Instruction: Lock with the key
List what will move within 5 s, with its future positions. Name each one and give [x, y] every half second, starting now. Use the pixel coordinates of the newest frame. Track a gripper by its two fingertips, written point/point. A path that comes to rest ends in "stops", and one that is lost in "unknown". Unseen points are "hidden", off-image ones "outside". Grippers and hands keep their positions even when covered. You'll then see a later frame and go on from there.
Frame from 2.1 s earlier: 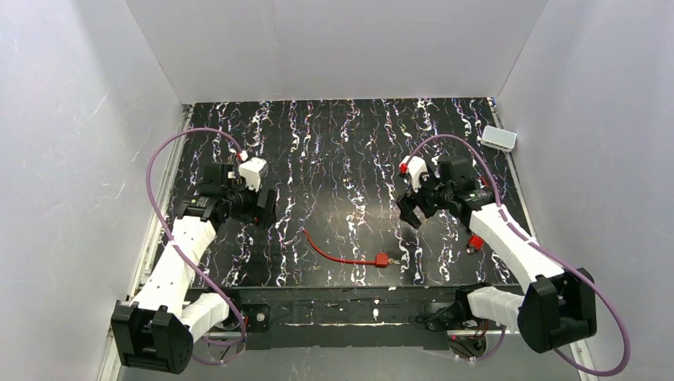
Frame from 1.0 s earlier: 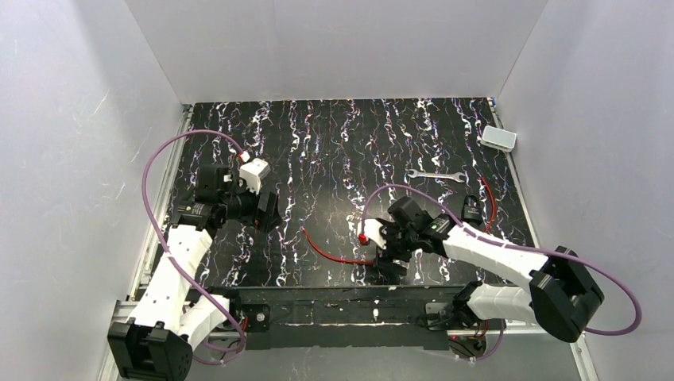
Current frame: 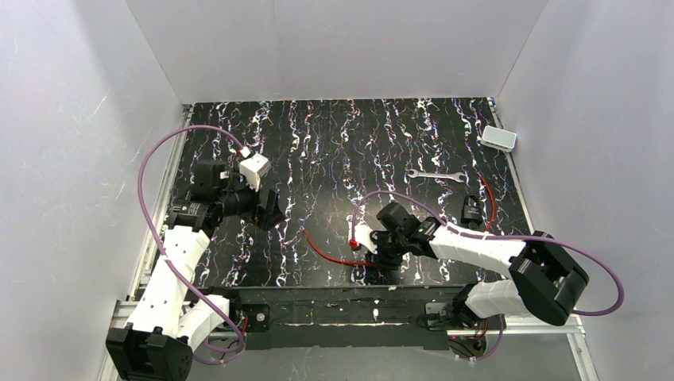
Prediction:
red cable padlock: [350, 255] [335, 232] [324, 237] [322, 245] [319, 240] [319, 233] [319, 228] [321, 222] [321, 218] [319, 215] [317, 212]
left gripper: [265, 231]/[284, 219] [266, 237]/[290, 225] [271, 245]/[301, 238] [273, 256]/[306, 252] [291, 245]/[306, 243] [302, 237]/[308, 234] [305, 233]/[310, 230] [306, 227]/[310, 222] [298, 222]/[304, 217] [270, 226]/[287, 219] [243, 231]/[270, 221]
right gripper: [384, 270]/[375, 264] [371, 248]/[362, 244] [355, 251]/[351, 244] [356, 257]/[351, 250] [354, 257]/[350, 241] [353, 244]/[349, 223] [352, 232]/[348, 208] [350, 233]/[348, 214] stops

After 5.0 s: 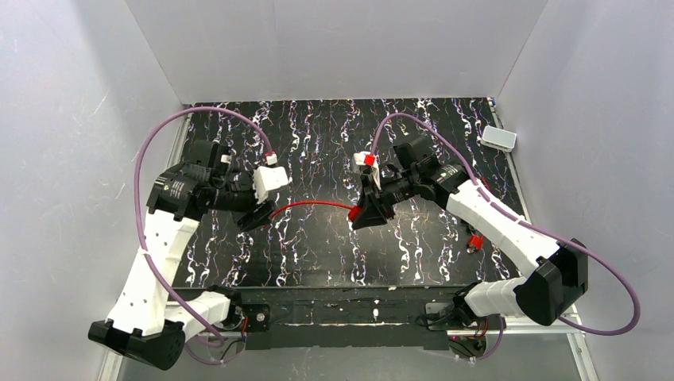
red cable padlock: [317, 212] [318, 212] [321, 205] [318, 171] [316, 159] [317, 162] [319, 168] [319, 173] [319, 179] [320, 185] [319, 192]
small metal key: hidden hidden hidden hidden [326, 204] [326, 207] [326, 213] [325, 217] [325, 221] [321, 224] [316, 226]
left gripper: [243, 231]/[270, 221] [244, 236]/[271, 227] [249, 229]/[278, 223] [298, 200]/[302, 196] [307, 177]/[310, 173] [310, 174]/[313, 170] [312, 178]/[314, 174] [313, 185]/[316, 181] [315, 193]/[317, 189] [315, 199]/[317, 194] [315, 204]/[317, 199]
right gripper: [354, 229]/[353, 214] [354, 229]/[353, 214] [352, 225]/[351, 211] [330, 201]/[333, 188] [318, 199]/[321, 185] [316, 205]/[318, 191] [315, 211]/[318, 197] [315, 215]/[318, 201] [316, 219]/[319, 205] [319, 217]/[321, 205] [323, 213]/[324, 203]

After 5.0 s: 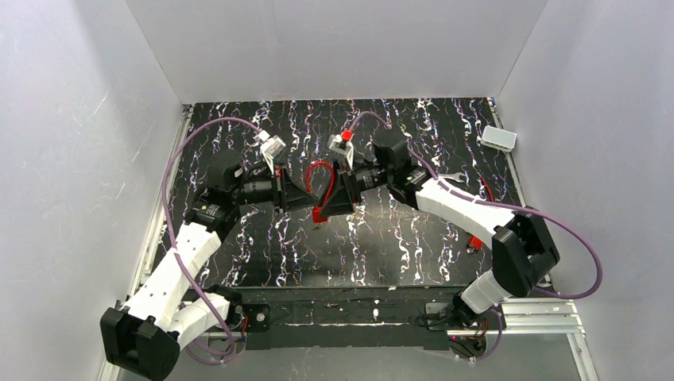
red cable padlock: [320, 193] [315, 187] [312, 182] [312, 179] [312, 174] [314, 159] [324, 136] [328, 127] stops
small metal key: [317, 226] [315, 222] [313, 218] [313, 217] [313, 213] [313, 200] [311, 175] [311, 164] stops
left gripper: [316, 204]/[318, 200] [312, 198]/[314, 194] [308, 192]/[310, 188] [307, 191]/[310, 187] [308, 188]/[310, 184] [308, 181]/[310, 177] [307, 171]/[309, 167] [308, 167]/[309, 162] [310, 165]/[311, 161] stops
right gripper: [322, 216]/[323, 205] [319, 214]/[321, 201] [313, 218]/[317, 200] [310, 215]/[315, 200] [308, 207]/[312, 196] [308, 191]/[311, 184] [311, 167]/[313, 160] [311, 157]/[313, 150] [310, 157]/[313, 151] [312, 159]/[315, 152] [314, 161]/[318, 153]

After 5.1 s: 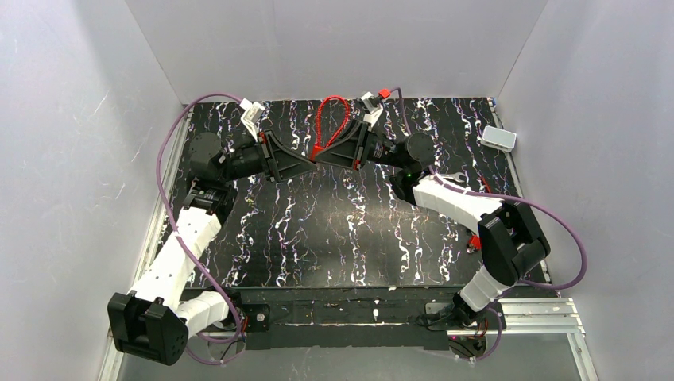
red cable padlock: [330, 127] [329, 127] [329, 127] [327, 128] [325, 128] [322, 126] [321, 125] [328, 118] [337, 108] stops
small metal key: [313, 166] [312, 166] [312, 166] [311, 166] [311, 166] [312, 165] [316, 166] [320, 178] [325, 193] [318, 174] [318, 155]
left gripper: [314, 167]/[315, 163] [314, 167]/[315, 163] [314, 167]/[315, 163] [313, 168]/[314, 164] [313, 168]/[314, 164] [313, 167]/[314, 163] [317, 168]/[318, 164] [320, 180]/[321, 176] [323, 194]/[324, 190] [316, 176]/[317, 172] [317, 158]/[317, 154]
right gripper: [315, 161]/[318, 154] [314, 160]/[317, 154] [313, 160]/[316, 154] [311, 160]/[314, 154] [310, 160]/[313, 154] [308, 157]/[312, 151] [313, 159]/[316, 151] [317, 150]/[320, 143] [321, 140]/[324, 133] [321, 139]/[324, 133] [317, 143]/[320, 137]

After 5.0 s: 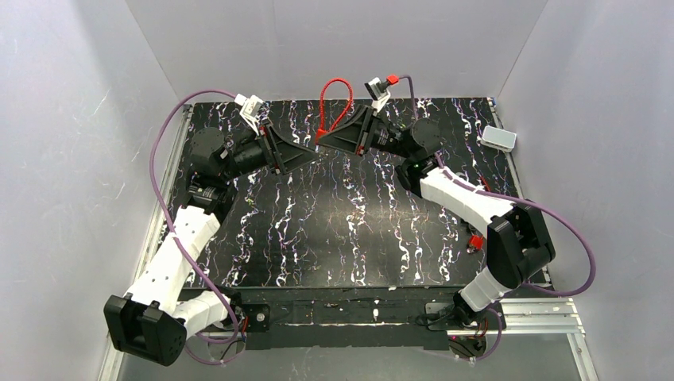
red cable padlock: [334, 111] [332, 111] [330, 112] [330, 112] [332, 112] [320, 104] [315, 100] [323, 96] [330, 99] [324, 124] [336, 143]
small metal key: [318, 154] [318, 152] [317, 151] [318, 151] [318, 151] [310, 144] [307, 143] [310, 152] [309, 163] [286, 153] [277, 154]
left gripper: [317, 157]/[317, 153] [317, 154]/[317, 150] [316, 152]/[316, 147] [318, 152]/[318, 147] [318, 152]/[318, 147] [311, 144]/[311, 140] [306, 144]/[306, 140] [308, 155]/[309, 151] [307, 166]/[307, 161] [284, 156]/[284, 152] [275, 156]/[275, 152]
right gripper: [317, 143]/[320, 137] [314, 144]/[317, 138] [312, 144]/[315, 138] [312, 144]/[315, 138] [314, 144]/[317, 138] [304, 134]/[307, 128] [302, 128]/[305, 123] [309, 124]/[312, 118] [316, 125]/[319, 120] [322, 149]/[324, 143] [348, 168]/[342, 160]

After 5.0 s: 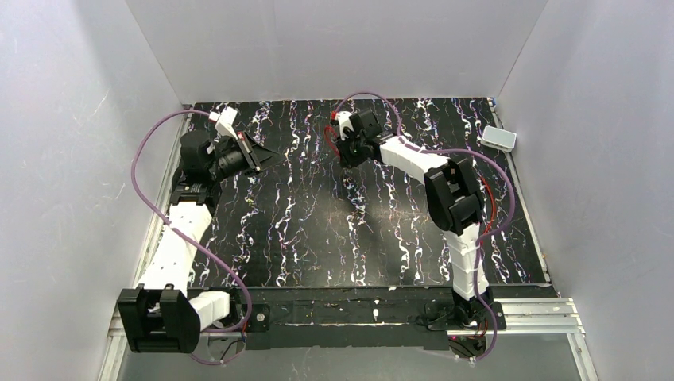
red cable padlock: [335, 143] hidden hidden hidden [339, 160] stops
small metal key: [277, 154] [278, 155] [278, 156] [278, 153] [286, 143] [313, 142] [326, 155] [329, 158] stops
left gripper: [275, 156]/[275, 152] [276, 157]/[276, 153] [276, 157]/[276, 154] [276, 154]/[276, 151] [284, 144]/[284, 140] [310, 143]/[312, 139] [323, 155]/[327, 152] [328, 157]/[332, 154] [327, 157]/[337, 156] [321, 159]/[335, 158] [314, 164]/[327, 161]
right gripper: [345, 168]/[340, 161] [355, 165]/[347, 157] [352, 168]/[345, 160] [352, 175]/[341, 167] [363, 181]/[343, 172] [402, 169]/[389, 158] [441, 193]/[430, 184] [444, 197]/[432, 190] [450, 199]/[440, 193] [468, 201]/[458, 193] [496, 204]/[487, 188]

